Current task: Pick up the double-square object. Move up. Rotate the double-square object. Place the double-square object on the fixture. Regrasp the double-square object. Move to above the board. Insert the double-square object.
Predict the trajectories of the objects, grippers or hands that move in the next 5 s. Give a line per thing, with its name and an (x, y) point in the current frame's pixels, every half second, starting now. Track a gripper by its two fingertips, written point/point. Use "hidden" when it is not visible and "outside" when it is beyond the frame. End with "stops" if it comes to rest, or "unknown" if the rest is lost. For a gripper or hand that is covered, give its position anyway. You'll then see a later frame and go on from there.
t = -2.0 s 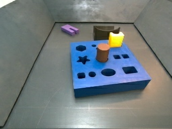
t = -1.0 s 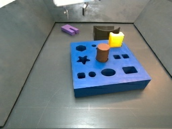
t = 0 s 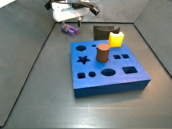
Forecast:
purple double-square block: (70, 30) (70, 30) (69, 30) (67, 30) (67, 30) (67, 29) (66, 22) (68, 20) (69, 19) (70, 19) (71, 20)
gripper: (79, 28)/(67, 31) (78, 31)/(67, 35) (75, 31)/(64, 35) (72, 33)/(67, 34) (73, 32)/(68, 34) (72, 30)/(67, 32) (72, 24)/(66, 25) (74, 22)/(68, 23) (73, 22)/(67, 23) stops

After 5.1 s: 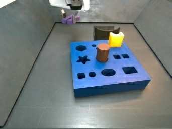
purple double-square block: (71, 20) (72, 20) (73, 20) (73, 21) (73, 21) (73, 21) (72, 22) (71, 22) (69, 22) (68, 26) (69, 32)
gripper: (73, 23)/(67, 22) (72, 23)/(68, 21) (72, 23)/(69, 21) (70, 24)/(70, 21) (69, 23)/(71, 21) (68, 23)/(72, 21) (67, 23)/(73, 21) (67, 22)/(73, 22) (67, 22)/(74, 22) (66, 26)/(73, 26) (67, 31)/(74, 31)

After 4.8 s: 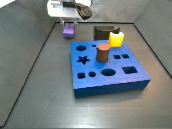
purple double-square block: (69, 30) (69, 34) stops
gripper: (67, 29)/(73, 29) (64, 32)/(78, 33) (63, 26)/(78, 27) (62, 19)/(78, 19) (62, 20)/(77, 19) (63, 21)/(76, 18) (65, 22)/(74, 17) (67, 23)/(71, 17) (70, 23)/(69, 17) (73, 22)/(66, 17) (75, 22)/(64, 18)

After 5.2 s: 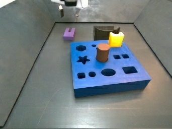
gripper: (76, 21)/(63, 18) (77, 21)/(62, 19) (77, 21)/(62, 20) (77, 27)/(62, 26) (77, 32)/(63, 30) (77, 34)/(63, 33) stops

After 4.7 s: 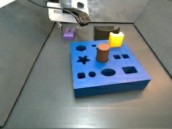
purple double-square block: (69, 34) (69, 34) (69, 34) (69, 32) (68, 25) (67, 18) (66, 8) (65, 1) hidden hidden hidden
gripper: (77, 34)/(63, 33) (77, 34)/(63, 33) (77, 34)/(63, 33) (74, 32)/(67, 31) (73, 25)/(67, 25) (73, 18)/(66, 18) (73, 10)/(65, 9) (72, 0)/outside outside outside outside

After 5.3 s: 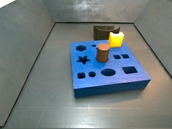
purple double-square block: hidden (97, 0) (100, 0) (105, 0) (107, 5) (107, 17) (107, 25) (107, 29) stops
gripper: outside (102, 1)/(94, 1) (105, 2)/(97, 1) (110, 2)/(102, 1) (110, 9)/(103, 9) (110, 22)/(102, 22) (112, 31)/(100, 31) (115, 24)/(100, 24) (118, 13)/(101, 12) (121, 3)/(103, 2) (123, 2)/outside

